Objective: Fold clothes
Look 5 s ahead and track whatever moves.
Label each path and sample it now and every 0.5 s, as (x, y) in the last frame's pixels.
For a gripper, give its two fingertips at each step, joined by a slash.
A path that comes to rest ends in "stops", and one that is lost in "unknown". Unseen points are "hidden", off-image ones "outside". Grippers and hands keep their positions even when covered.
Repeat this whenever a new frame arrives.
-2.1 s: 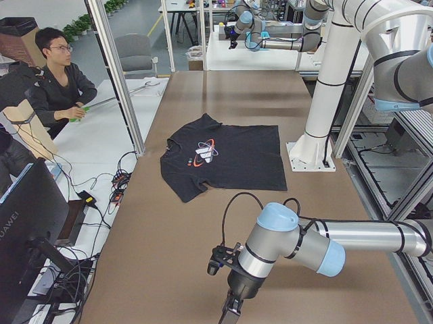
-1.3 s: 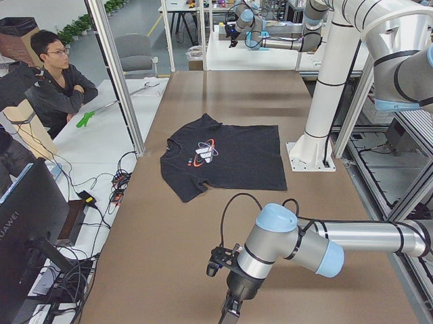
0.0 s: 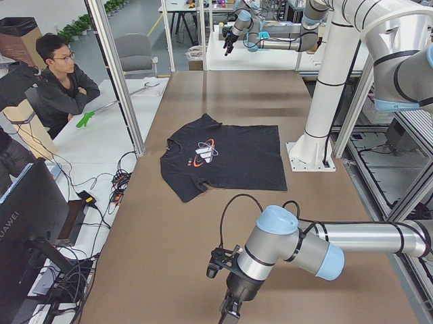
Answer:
left gripper: (224, 323)/(220, 323) (220, 323)/(216, 323) (217, 323)/(212, 323) (215, 323)/(210, 323) (213, 323)/(209, 322) stops
right gripper: (225, 55)/(228, 53) (215, 70)/(217, 69) (206, 85)/(207, 85) (205, 100)/(207, 100) (205, 107)/(206, 107) (205, 110)/(206, 110) (205, 113)/(206, 113) (203, 116)/(204, 116) (200, 120)/(201, 120) (201, 123)/(203, 123) (205, 125)/(206, 125)

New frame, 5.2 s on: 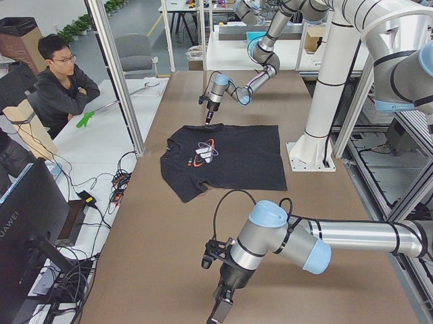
left gripper: (211, 323)/(207, 323) (204, 307)/(201, 304) (193, 269)/(190, 266) (182, 231)/(180, 227) (177, 209)/(175, 205) (180, 208)/(178, 204) (183, 206)/(181, 203) (184, 196)/(182, 194) (186, 181)/(184, 179) (190, 165)/(188, 163) (193, 159)/(192, 157)
right gripper: (206, 126)/(208, 126) (207, 126)/(209, 126) (210, 125)/(211, 125) (212, 124)/(214, 124) (214, 124)/(216, 124) stops

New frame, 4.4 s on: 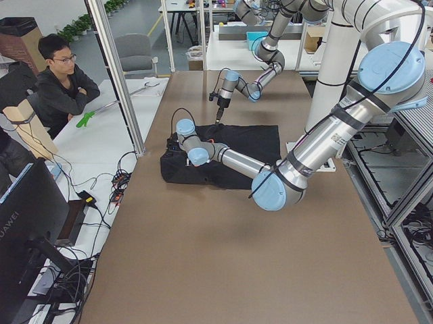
left gripper: (189, 167)/(187, 165) (192, 161)/(191, 159) (196, 155)/(195, 153) (198, 150)/(196, 148) (192, 153)/(190, 151) (187, 157)/(183, 154) (192, 158)/(189, 155) (206, 160)/(202, 158) (225, 159)/(220, 159) (240, 158)/(235, 159) (242, 159)/(237, 160)
right gripper: (216, 125)/(218, 125) (216, 125)/(218, 125) (216, 125)/(218, 125) (217, 125)/(219, 125) (217, 125)/(219, 125) (218, 125)/(220, 125) (219, 125)/(221, 125) (223, 120)/(225, 120) (239, 118)/(241, 118) (255, 118)/(257, 118) (266, 122)/(268, 122)

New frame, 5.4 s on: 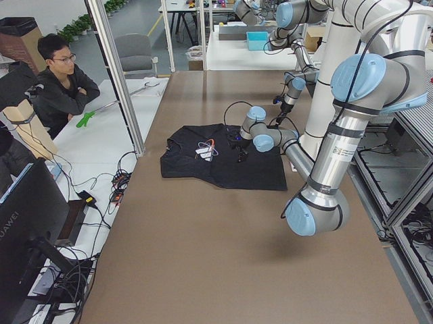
left gripper: (244, 161)/(238, 162) (244, 161)/(239, 162) (245, 161)/(240, 163) (252, 166)/(246, 167) (261, 171)/(255, 173) (278, 181)/(273, 182) (294, 190)/(290, 190) (292, 190)/(290, 191) (291, 186)/(288, 186) (290, 181)/(287, 181) (265, 171)/(262, 171)
right gripper: (275, 126)/(278, 126) (275, 126)/(277, 127) (274, 126)/(277, 127) (276, 123)/(278, 123) (277, 121)/(279, 121) (277, 120)/(279, 120) (277, 120)/(279, 120) (277, 120)/(279, 120) (277, 120)/(279, 120) (276, 119)/(278, 119) (259, 115)/(261, 115)

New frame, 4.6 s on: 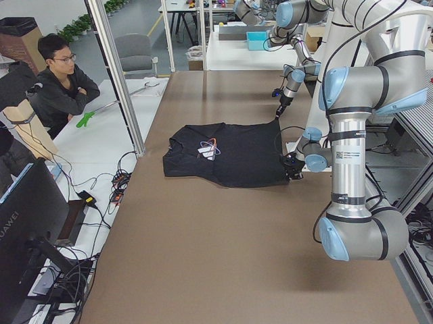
black printed T-shirt: (228, 154) (219, 153) (211, 152) (207, 152) (203, 151) (200, 151) (199, 151) (197, 152) (195, 153) stops
left gripper: (290, 180)/(287, 180) (258, 169)/(255, 168) (229, 159)/(226, 158) (220, 159)/(217, 159) (210, 160)/(208, 160) (201, 162)/(198, 162) (192, 166)/(190, 165) (186, 172)/(183, 172) (181, 179)/(177, 179) (176, 186)/(171, 187) (176, 186)/(170, 188)
right gripper: (275, 119)/(277, 119) (255, 114)/(257, 114) (235, 109)/(237, 109) (222, 106)/(224, 106) (210, 102)/(212, 102) (199, 103)/(201, 103) (191, 108)/(193, 108) (186, 111)/(188, 110) (183, 112)/(187, 111) (181, 114)/(185, 112) (198, 119)/(203, 117)

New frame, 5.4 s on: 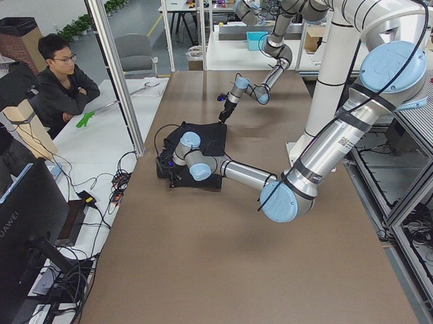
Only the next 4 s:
black printed T-shirt: (193, 155) (193, 155) (193, 155) (207, 152) (227, 148) (238, 146) stops
left gripper: (176, 185)/(170, 187) (176, 185)/(170, 187) (176, 185)/(170, 187) (177, 185)/(171, 186) (180, 184)/(173, 185) (190, 181)/(184, 181) (209, 175)/(203, 175) (217, 178)/(212, 178) (224, 183)/(219, 182)
right gripper: (219, 123)/(224, 122) (222, 123)/(225, 123) (224, 124)/(227, 124) (243, 124)/(245, 124) (270, 125)/(272, 125) (284, 125)/(287, 124) (282, 124)/(287, 122) (281, 125)/(286, 123) (279, 127)/(285, 124)

